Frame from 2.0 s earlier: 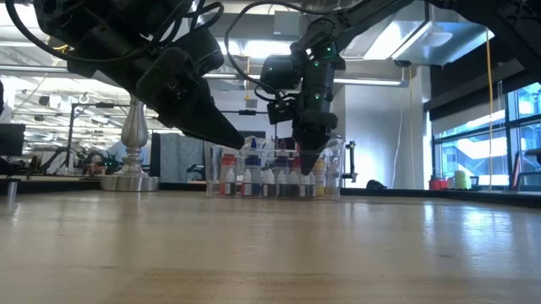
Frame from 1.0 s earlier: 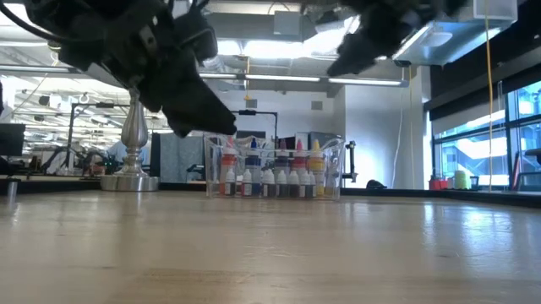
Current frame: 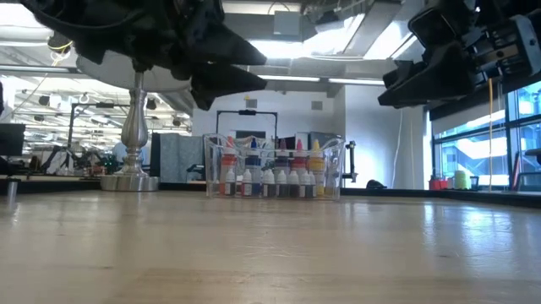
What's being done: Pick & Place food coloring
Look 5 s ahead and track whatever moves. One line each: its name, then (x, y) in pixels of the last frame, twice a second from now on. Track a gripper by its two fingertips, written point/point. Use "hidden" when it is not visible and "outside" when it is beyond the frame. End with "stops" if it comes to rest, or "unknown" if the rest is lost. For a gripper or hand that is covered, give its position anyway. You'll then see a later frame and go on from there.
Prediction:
robot's left gripper: (265, 82)/(264, 61) (209, 69)/(215, 38) outside outside outside outside outside outside outside outside outside
robot's right gripper: (393, 96)/(380, 100) (397, 132)/(384, 135) (393, 140)/(380, 142) (388, 132)/(375, 135) stops

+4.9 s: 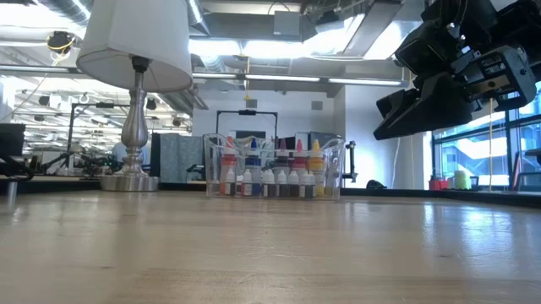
small dark food coloring bottle with white cap: hidden hidden hidden hidden hidden hidden (281, 83) (264, 110) (266, 144) (264, 153) (262, 159)
robot's left gripper: outside outside outside outside outside outside (238, 90)/(241, 87) (261, 100)/(263, 99) (261, 138)/(262, 137) (260, 147)/(261, 146) (257, 160)/(259, 160)
robot's right gripper: (388, 133)/(376, 136) (389, 133)/(376, 136) (389, 134)/(377, 137) (389, 134)/(377, 137) (389, 134)/(377, 137) (389, 134)/(377, 137) (386, 129)/(373, 131) (379, 137)/(368, 138) (374, 145)/(364, 146) (384, 158)/(374, 158) (384, 158)/(374, 158)

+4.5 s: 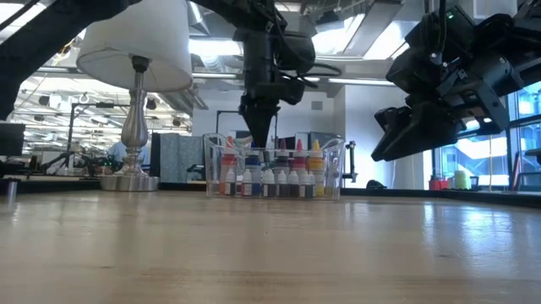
small dark food coloring bottle with white cap: (264, 153) (262, 159) (260, 166) (258, 173) (260, 176) (259, 179) stops
robot's left gripper: (260, 147)/(261, 146) (257, 160)/(259, 160) (258, 163)/(260, 163) (259, 163)/(261, 163) (260, 168)/(262, 168) (258, 168)/(260, 169) (256, 173)/(258, 174) (256, 174)/(258, 174) (253, 174)/(256, 174) (251, 161)/(254, 161) (274, 89)/(277, 86)
robot's right gripper: (384, 158)/(374, 158) (384, 158)/(374, 158) (384, 158)/(374, 158) (384, 158)/(374, 158) (384, 158)/(374, 159) (384, 159)/(374, 159) (385, 159)/(375, 160) (385, 159)/(375, 160) (385, 159)/(375, 160) (386, 161)/(376, 161) (401, 166)/(389, 167)

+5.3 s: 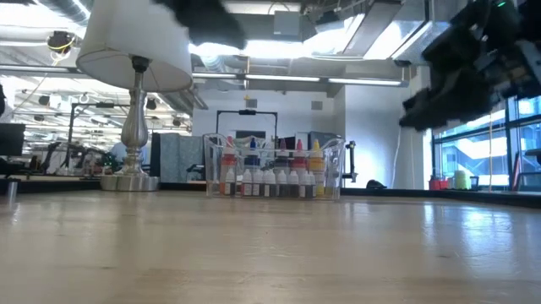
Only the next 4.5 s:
robot's left gripper: (252, 48)/(253, 41) (190, 60)/(187, 53) (168, 80)/(165, 74) (150, 81)/(146, 75) (147, 93)/(145, 87) stops
robot's right gripper: (412, 124)/(400, 129) (394, 86)/(389, 90) (398, 90)/(394, 94) (403, 90)/(399, 94) (412, 81)/(408, 86) (428, 68)/(422, 74) (417, 88)/(416, 92) (425, 111)/(431, 115) stops

